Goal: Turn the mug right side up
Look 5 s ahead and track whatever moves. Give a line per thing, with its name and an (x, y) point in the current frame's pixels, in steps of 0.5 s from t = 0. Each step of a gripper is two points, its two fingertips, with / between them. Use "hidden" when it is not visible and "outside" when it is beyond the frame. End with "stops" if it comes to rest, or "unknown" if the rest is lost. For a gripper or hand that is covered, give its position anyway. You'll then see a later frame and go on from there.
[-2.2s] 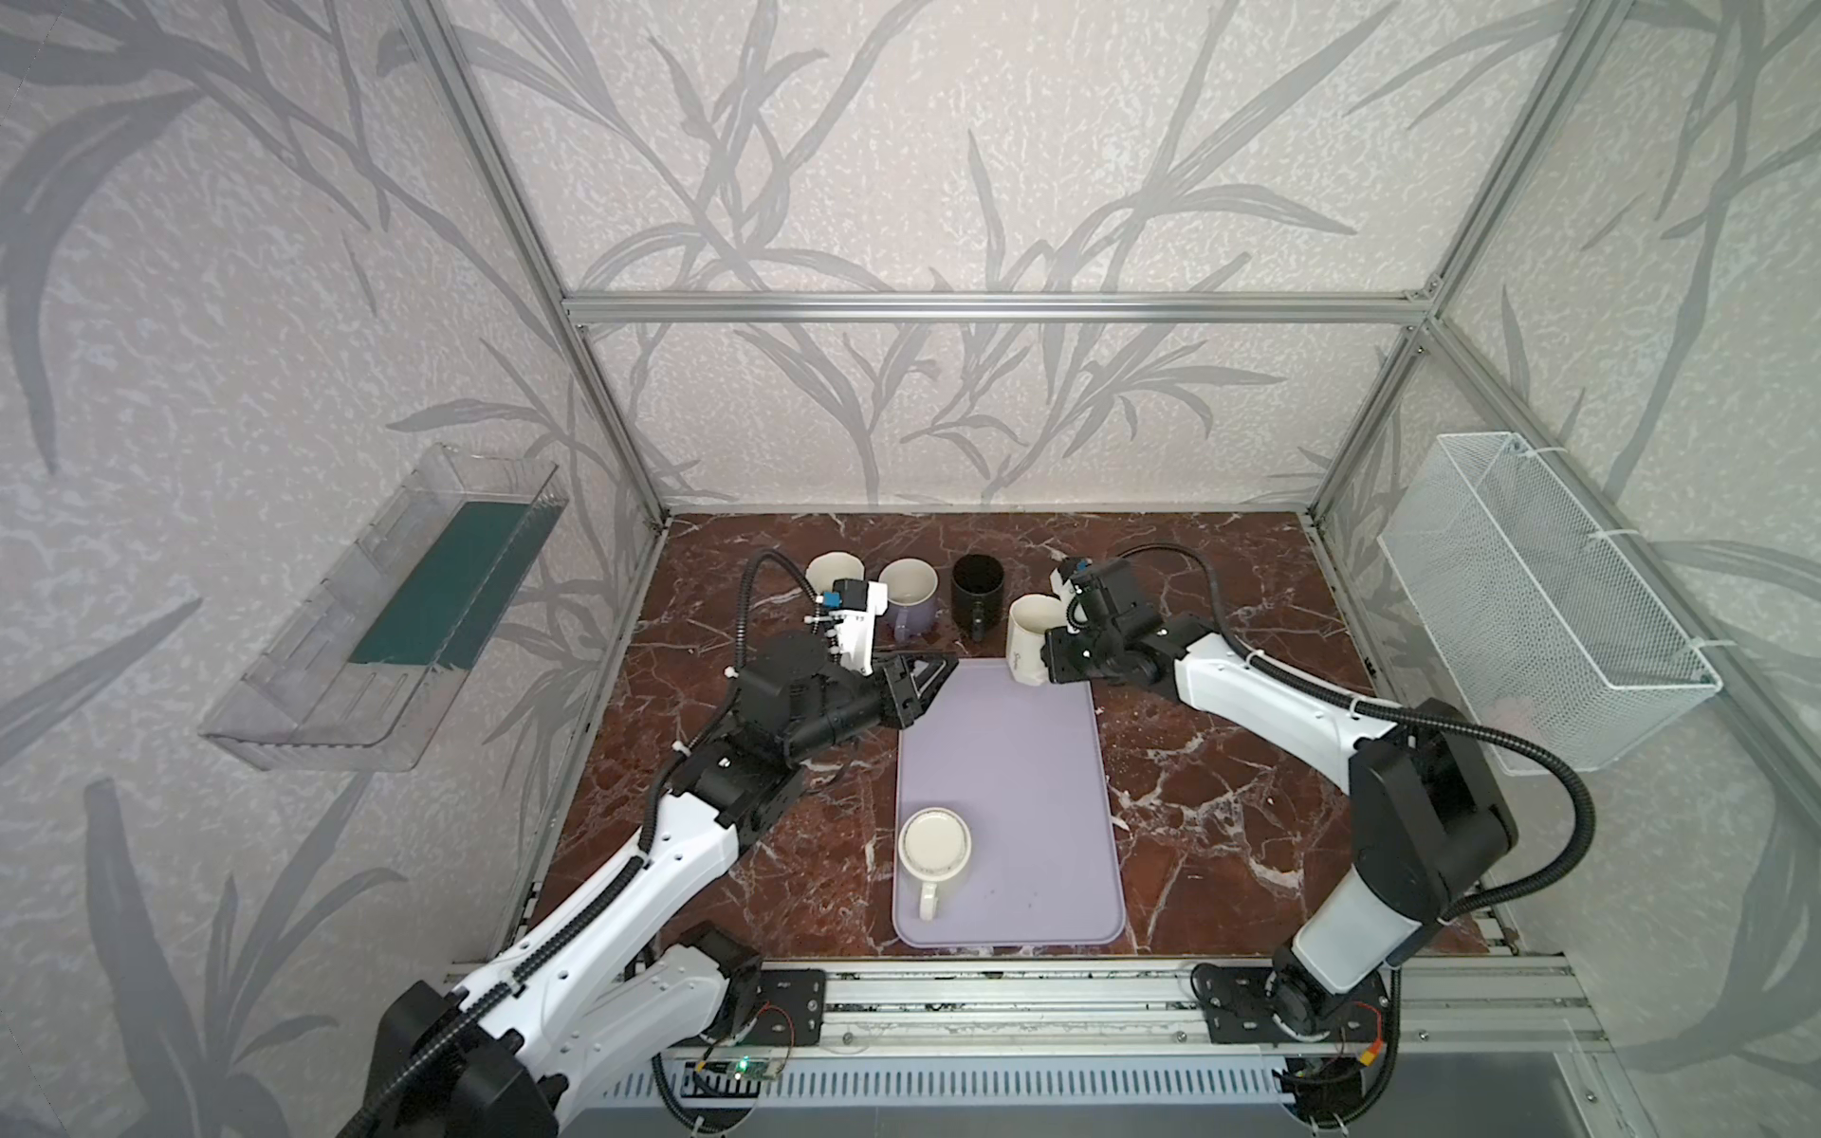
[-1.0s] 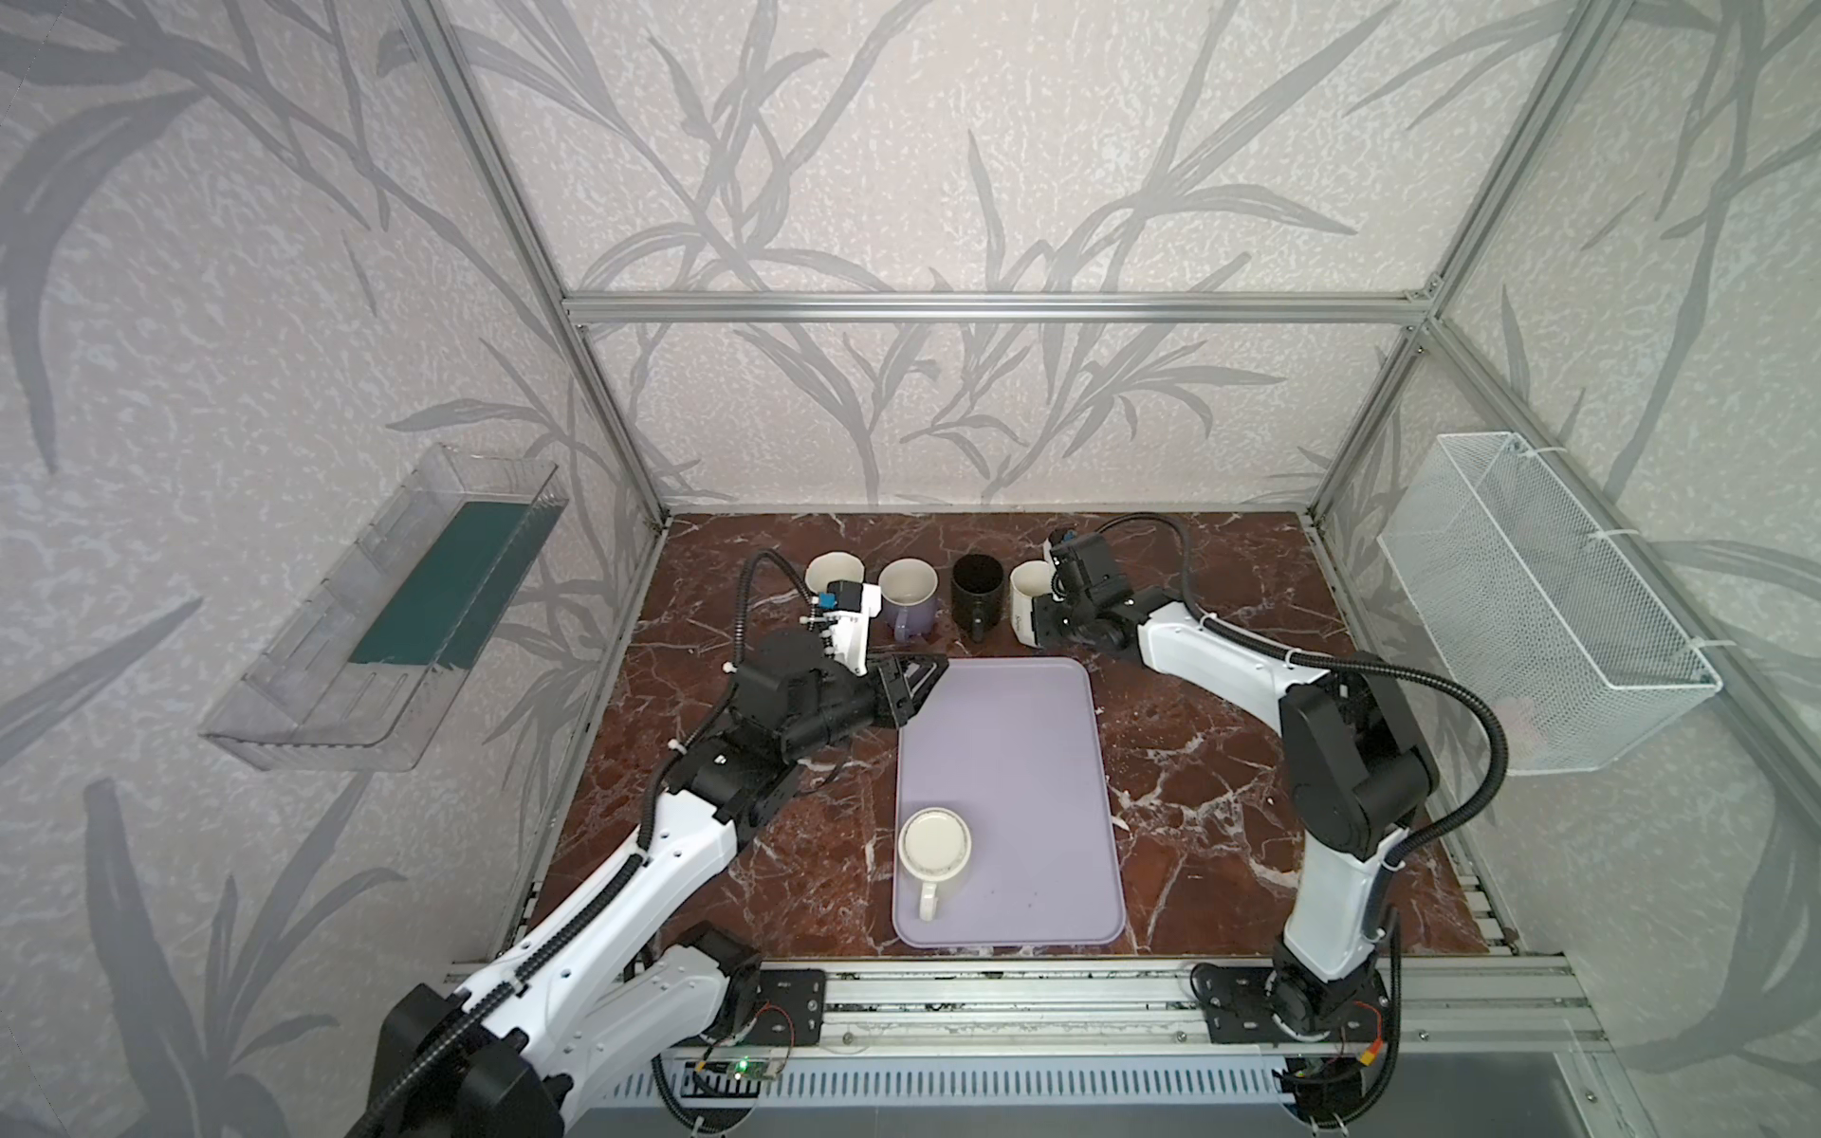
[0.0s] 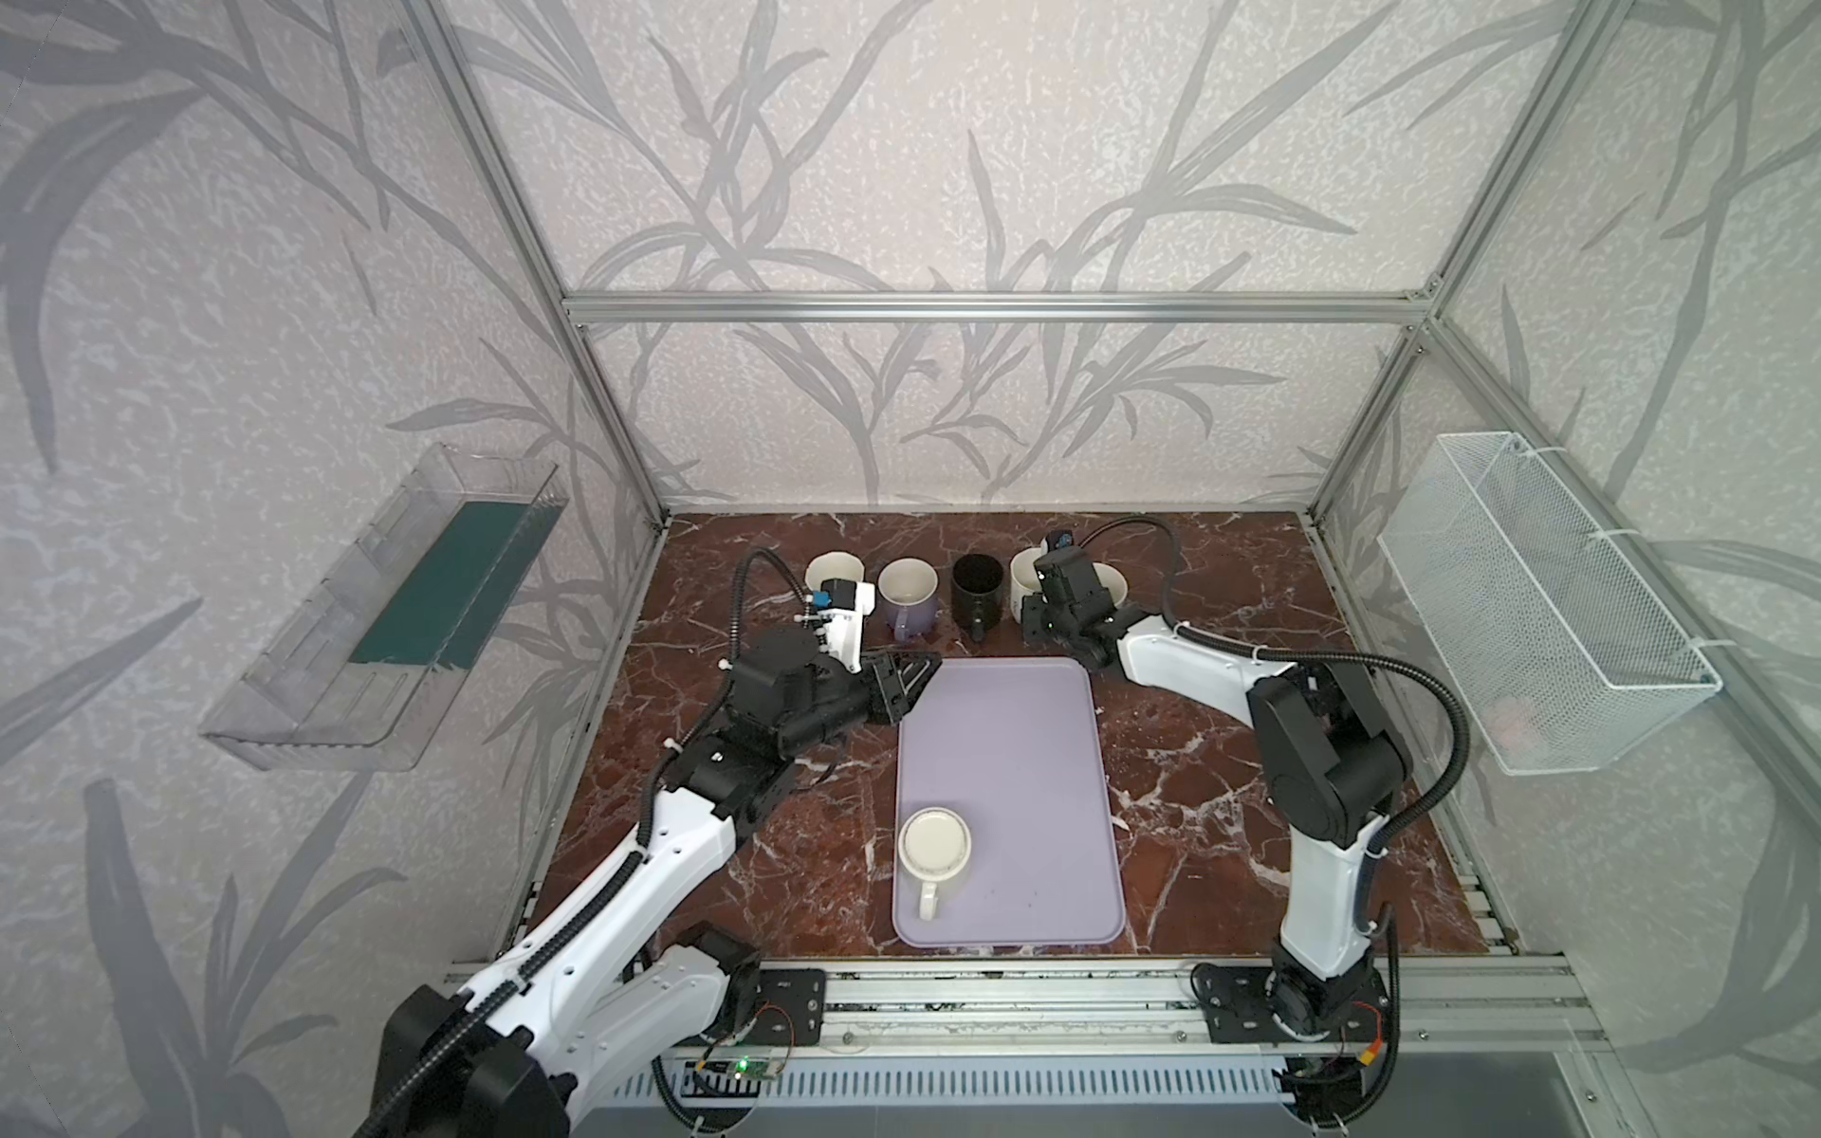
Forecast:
robot's left gripper: (926, 658)/(939, 658) (920, 663)/(936, 663) (905, 666)/(923, 666) (877, 691)/(897, 688) (865, 815)/(882, 809) (875, 903)/(893, 897) (907, 898)/(929, 896) (913, 897)/(943, 899) (916, 892)/(943, 895) (925, 881)/(943, 883) (938, 829)/(947, 830)
robot's right gripper: (1034, 607)/(1044, 607) (1025, 606)/(1047, 606) (1026, 598)/(1055, 597) (1056, 619)/(1089, 613) (1062, 669)/(1094, 661) (1057, 683)/(1087, 673) (1058, 690)/(1088, 679) (1058, 693)/(1089, 682) (1063, 701)/(1094, 689) (1072, 717)/(1103, 705) (1077, 751)/(1107, 744)

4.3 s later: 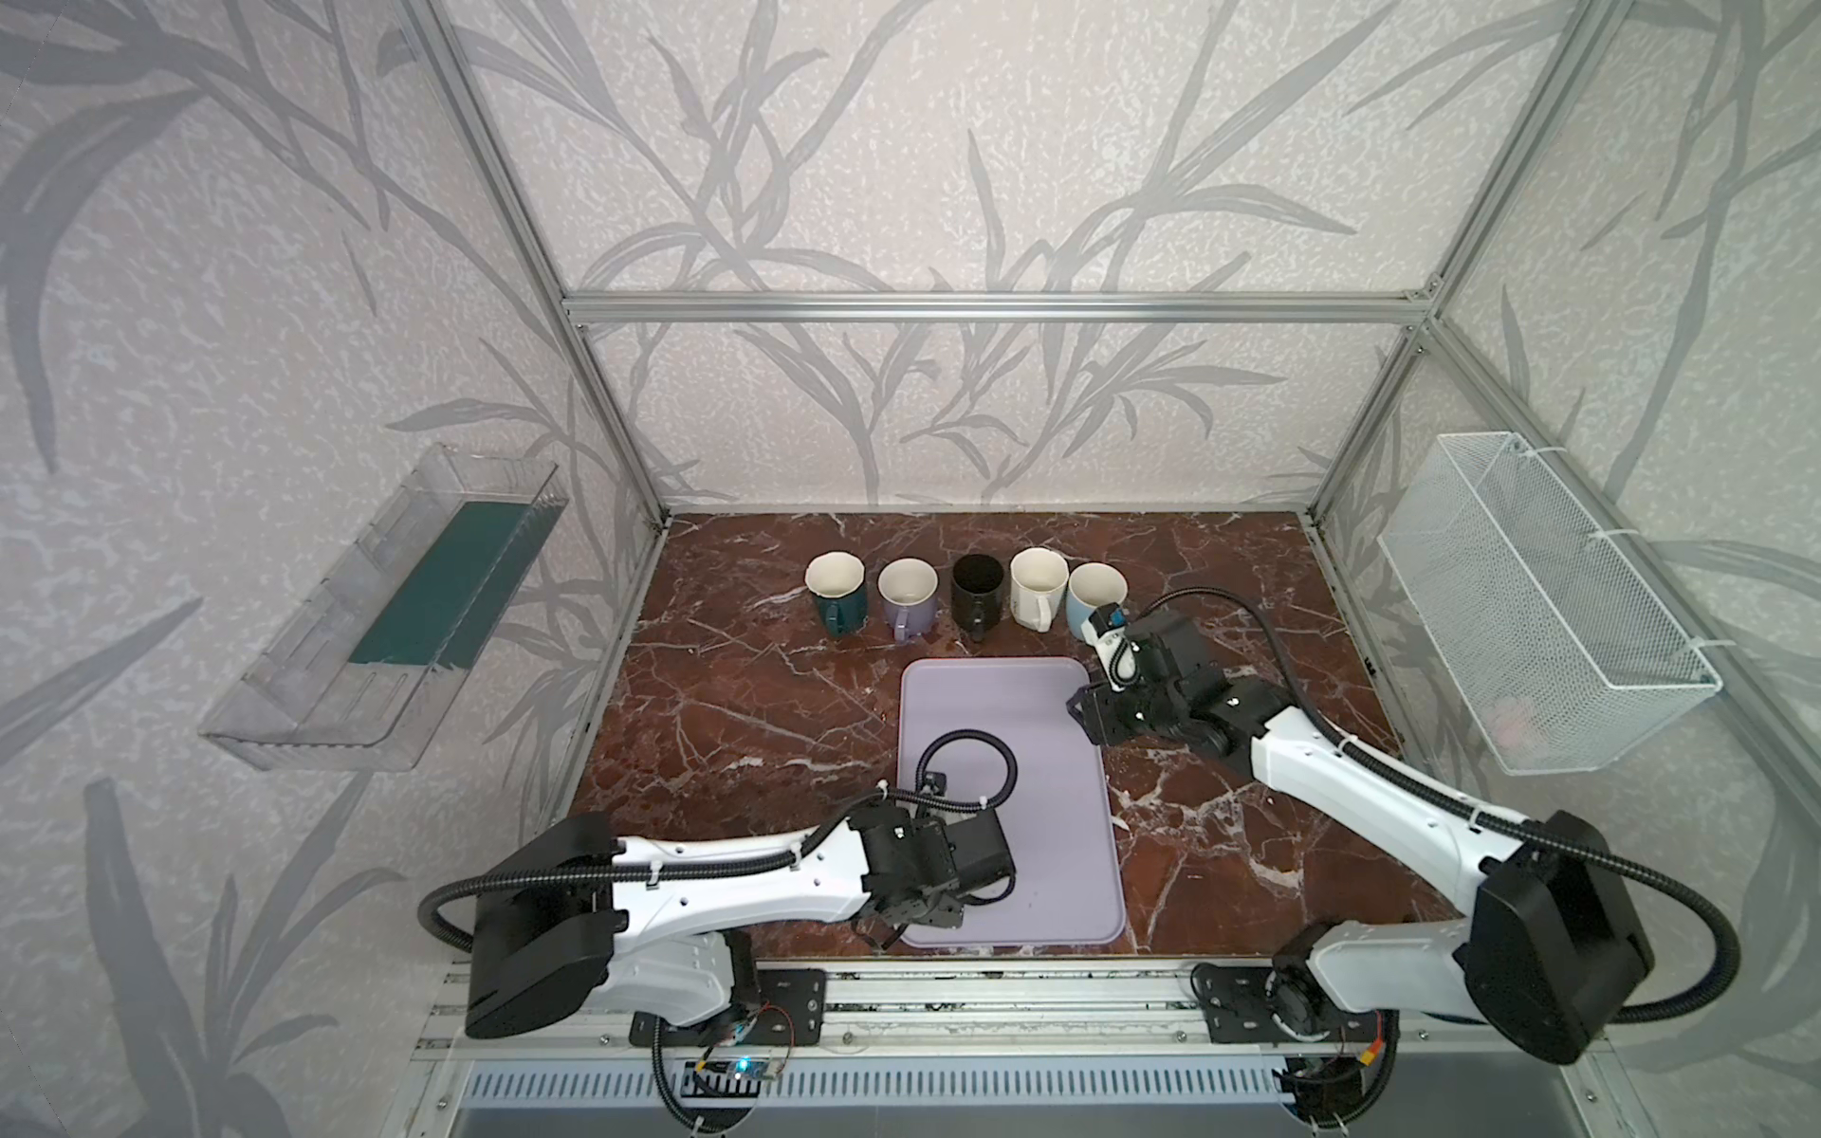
cream mug with red interior: hidden hidden hidden (986, 681) (1024, 655) (1038, 646) (1059, 636) (1058, 631) (1057, 630) (1056, 629) (1050, 661)
robot's left gripper: (916, 890)/(942, 894) (934, 864)/(943, 866) (937, 758)/(946, 757) (984, 718)/(991, 716) (1023, 689)/(1029, 687) (1035, 688)/(1039, 685) (1058, 680)/(1060, 677) (1055, 677)/(1058, 674) (1060, 679)/(1062, 676) (1058, 677)/(1061, 672) (1035, 708)/(1039, 700)
robot's right gripper: (1068, 708)/(1099, 697) (1075, 739)/(1106, 730) (1064, 756)/(1089, 756) (1037, 724)/(1048, 736) (1034, 702)/(1036, 714) (1048, 682)/(1046, 691) (1058, 674)/(1056, 680) (1078, 672)/(1074, 678) (1074, 674)/(1072, 678) (1067, 671)/(1066, 674) (1069, 696)/(1069, 698)

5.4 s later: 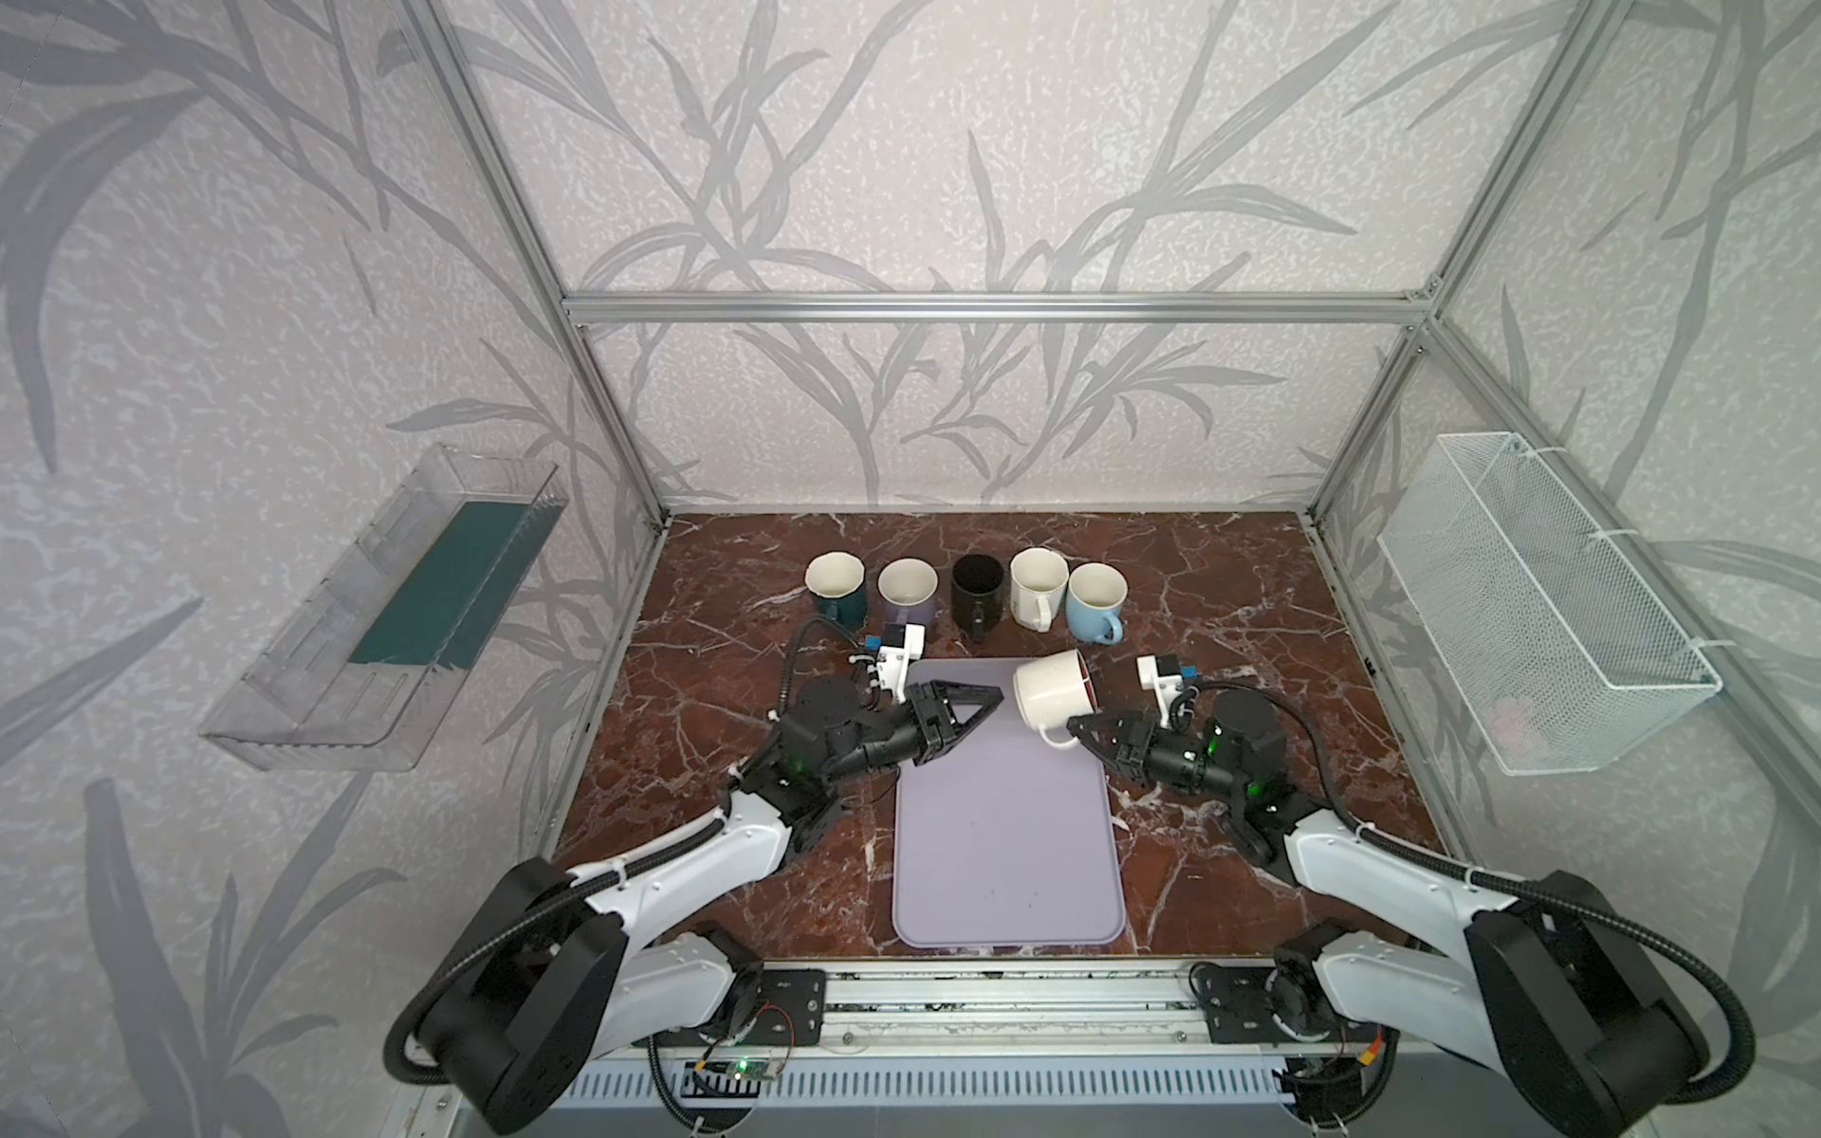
cream mug with red interior: (1053, 694) (1080, 696) (1108, 697) (1133, 695) (1154, 689) (1164, 675) (1163, 654) (1158, 630) (1152, 606) stops
robot's left gripper: (994, 702)/(1000, 695) (954, 709)/(963, 702) (938, 720)/(949, 712) (919, 712)/(930, 705) (880, 705)/(895, 698) (870, 705)/(885, 698) (866, 707)/(881, 700) (863, 706)/(879, 699) (861, 705)/(877, 698) (854, 699)/(877, 690) (748, 616)/(824, 602)
robot's right gripper: (1070, 725)/(1072, 729) (1082, 747)/(1085, 750) (1119, 725)/(1123, 728) (1148, 716)/(1153, 718) (1164, 715)/(1170, 716) (1175, 698)/(1182, 699) (1170, 667)/(1177, 667) (1165, 641)/(1172, 641) (1158, 629)/(1165, 629) (1150, 627)/(1178, 626) (1181, 593)/(1246, 593)

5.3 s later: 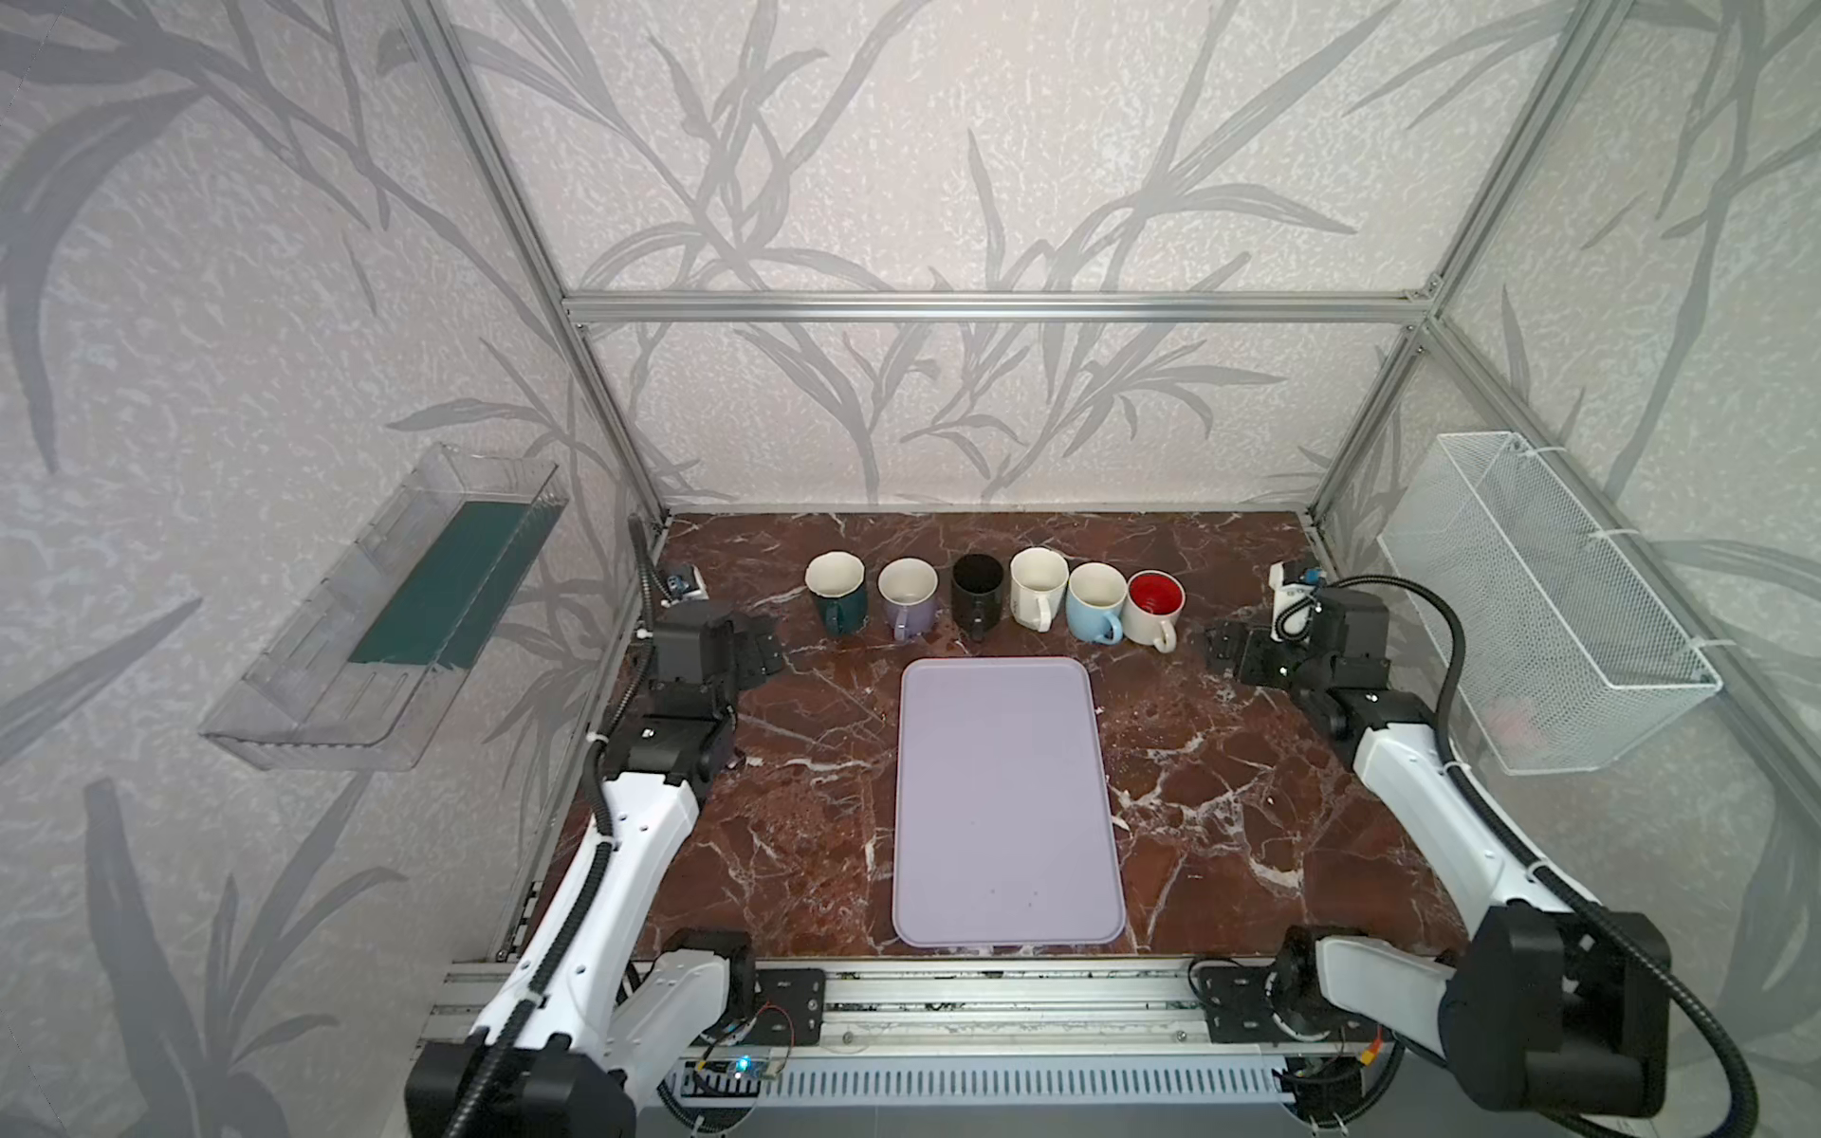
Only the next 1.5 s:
robot's left gripper: (676, 645)/(754, 623) (663, 685)/(731, 656) (704, 695)/(769, 678) (708, 665)/(774, 652)
robot's right gripper: (1205, 629)/(1269, 637) (1206, 642)/(1267, 652) (1154, 678)/(1212, 666) (1156, 673)/(1216, 659)

